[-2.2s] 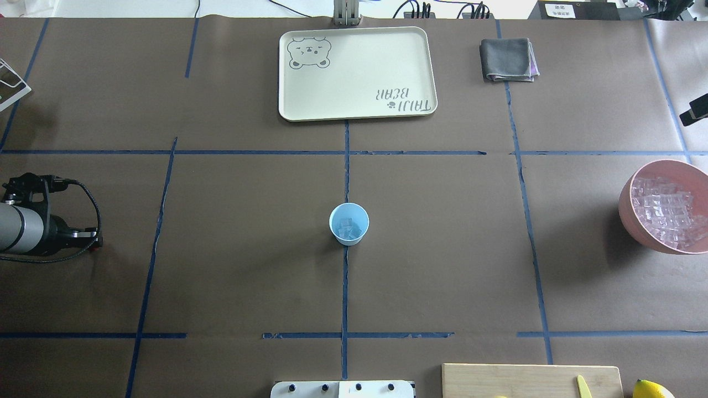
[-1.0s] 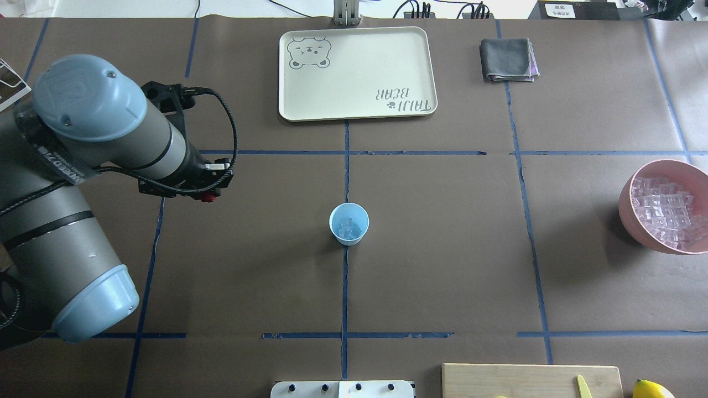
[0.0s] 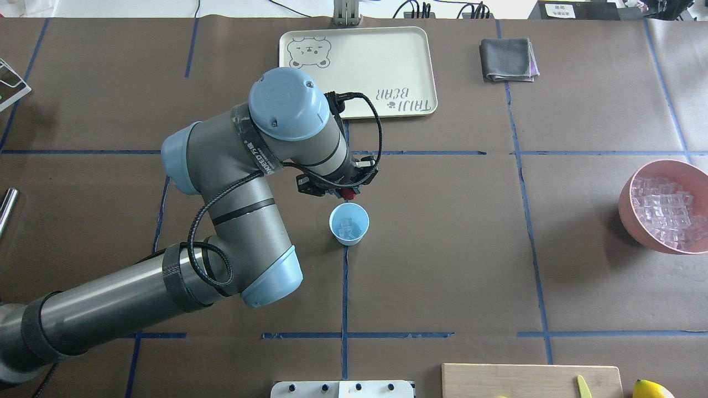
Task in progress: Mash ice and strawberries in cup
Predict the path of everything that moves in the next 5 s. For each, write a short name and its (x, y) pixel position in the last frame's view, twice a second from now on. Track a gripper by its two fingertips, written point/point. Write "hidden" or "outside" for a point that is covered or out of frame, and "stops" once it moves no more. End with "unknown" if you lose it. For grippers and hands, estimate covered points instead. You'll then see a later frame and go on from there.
red strawberry: (347, 193) (349, 203) (349, 212) (346, 222) (350, 222) stops
robot's left gripper: (341, 195)/(356, 191) (349, 211)/(364, 207) (343, 214)/(358, 210) (336, 215)/(356, 211) (322, 216)/(366, 205) (245, 195)/(292, 190) (110, 159)/(157, 164) outside/(13, 158) outside outside outside

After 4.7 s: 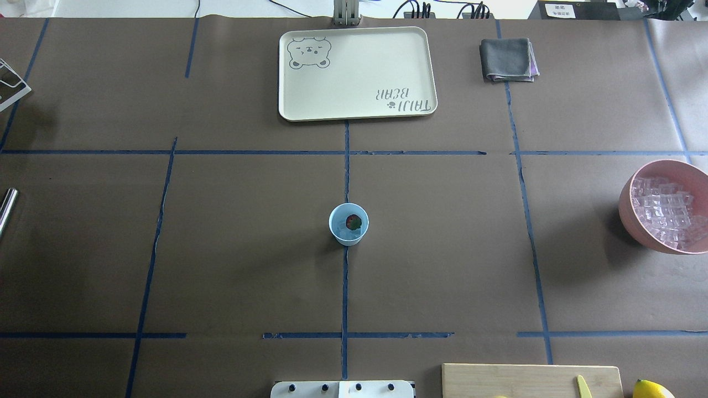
steel muddler with black tip: (1, 228) (1, 228) (1, 228) (1, 228) (1, 228) (1, 228) (4, 225) (21, 206) (62, 139) (104, 82) (159, 95)
robot's left gripper: outside outside/(4, 211) outside/(15, 218) outside/(23, 213) outside/(25, 211) outside/(23, 212) (6, 209)/(18, 210) (29, 181)/(41, 183) (76, 112)/(87, 116) (101, 38)/(115, 43) (124, 7)/(139, 11)

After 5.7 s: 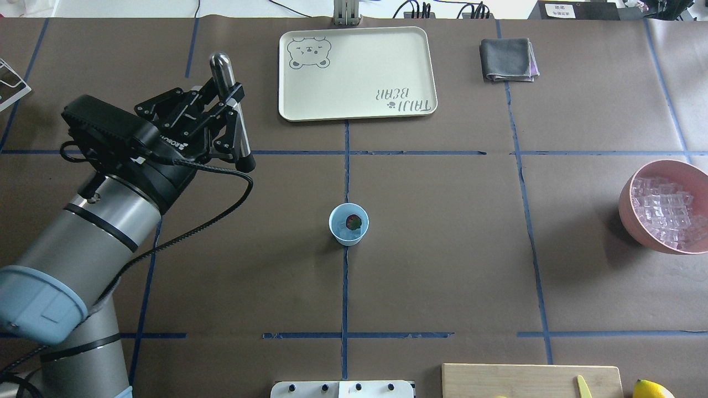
steel muddler with black tip: (233, 113) (292, 138) (321, 158) (333, 175) (344, 192) (348, 203) (348, 203) (349, 200) (347, 188) (317, 150) (249, 121)
robot's left gripper: (227, 81)/(244, 88) (298, 112)/(314, 119) (319, 132)/(334, 139) (332, 153)/(345, 160) (340, 166)/(352, 173) (344, 178)/(356, 185) (344, 179)/(356, 186) (344, 179)/(356, 186) (343, 164)/(356, 171) (320, 110)/(333, 118) (240, 86)/(250, 90)

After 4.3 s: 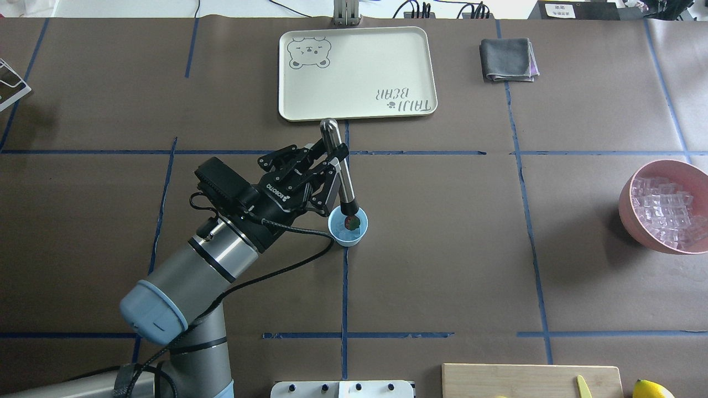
steel muddler with black tip: (340, 167) (283, 126) (194, 121) (95, 157) (31, 195) (15, 205) (8, 210) (1, 215) (0, 217) stops
robot's left gripper: (333, 136)/(346, 144) (277, 92)/(289, 98) (186, 86)/(196, 88) (97, 129)/(106, 127) (35, 167)/(46, 164) (6, 195)/(18, 195) outside/(5, 203) outside/(6, 201) outside/(8, 199) outside/(12, 193) outside

